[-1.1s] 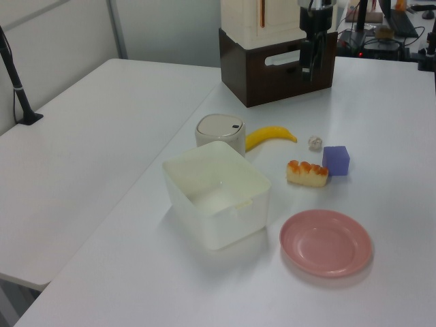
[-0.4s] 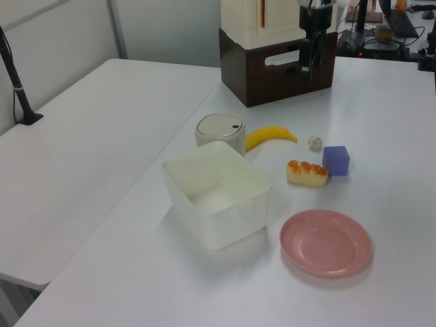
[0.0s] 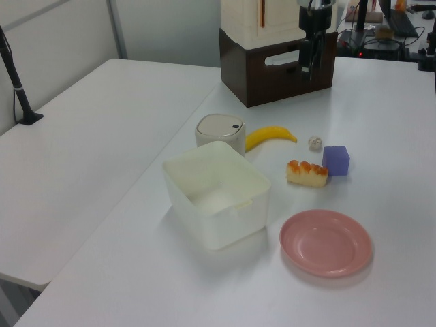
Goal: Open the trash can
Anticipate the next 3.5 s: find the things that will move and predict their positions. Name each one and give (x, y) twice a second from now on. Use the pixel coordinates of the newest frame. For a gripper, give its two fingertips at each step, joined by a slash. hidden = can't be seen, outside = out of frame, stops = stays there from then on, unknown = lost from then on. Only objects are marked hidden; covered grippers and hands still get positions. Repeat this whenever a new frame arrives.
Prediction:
beige trash can lid: (220, 125) (220, 125) (220, 125) (220, 125) (220, 125) (220, 126) (217, 122) (208, 112)
gripper: (316, 68)/(306, 80) (315, 70)/(306, 81) (278, 78)/(275, 82) (231, 100)/(229, 102) (222, 111)/(221, 112) (225, 123)/(224, 123) (225, 115)/(224, 117) (272, 75)/(263, 86)

